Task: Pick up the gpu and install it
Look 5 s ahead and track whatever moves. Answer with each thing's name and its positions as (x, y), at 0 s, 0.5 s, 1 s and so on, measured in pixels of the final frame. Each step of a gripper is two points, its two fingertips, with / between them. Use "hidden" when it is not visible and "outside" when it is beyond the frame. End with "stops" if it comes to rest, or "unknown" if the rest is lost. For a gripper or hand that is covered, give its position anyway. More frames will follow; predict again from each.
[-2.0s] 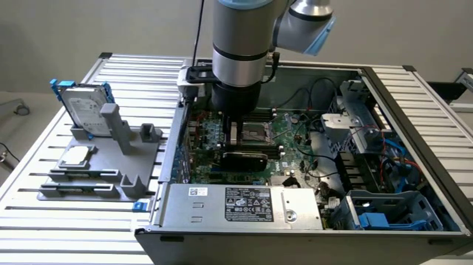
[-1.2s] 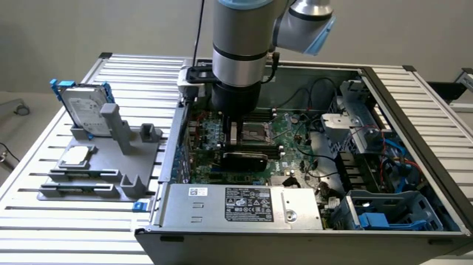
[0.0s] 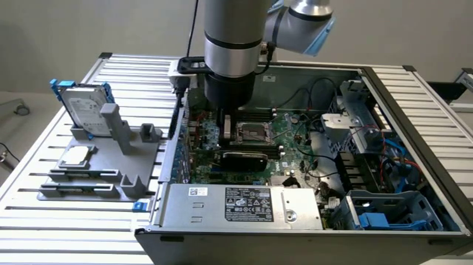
gripper: (224, 143)/(224, 143) (219, 142)/(219, 143) (214, 143)/(214, 143) (211, 144)/(211, 144) (207, 143)/(207, 144) (202, 143)/(202, 143) (197, 142)/(197, 142) (196, 141)/(196, 141) stops

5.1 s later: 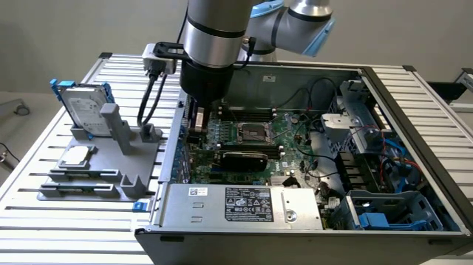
gripper: (193, 140)/(193, 141) (192, 140)/(192, 140) (191, 139)/(191, 139) (191, 139)/(191, 139) (191, 139)/(191, 139) (191, 139)/(191, 140) (191, 140)/(191, 140) (191, 137)/(191, 137) (194, 134)/(194, 134) (201, 135)/(201, 135) (209, 135)/(209, 135)

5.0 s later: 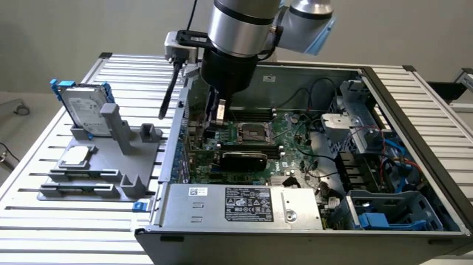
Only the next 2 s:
gripper: (209, 135)/(209, 135) (217, 136)/(217, 136) (225, 136)/(225, 136) stops

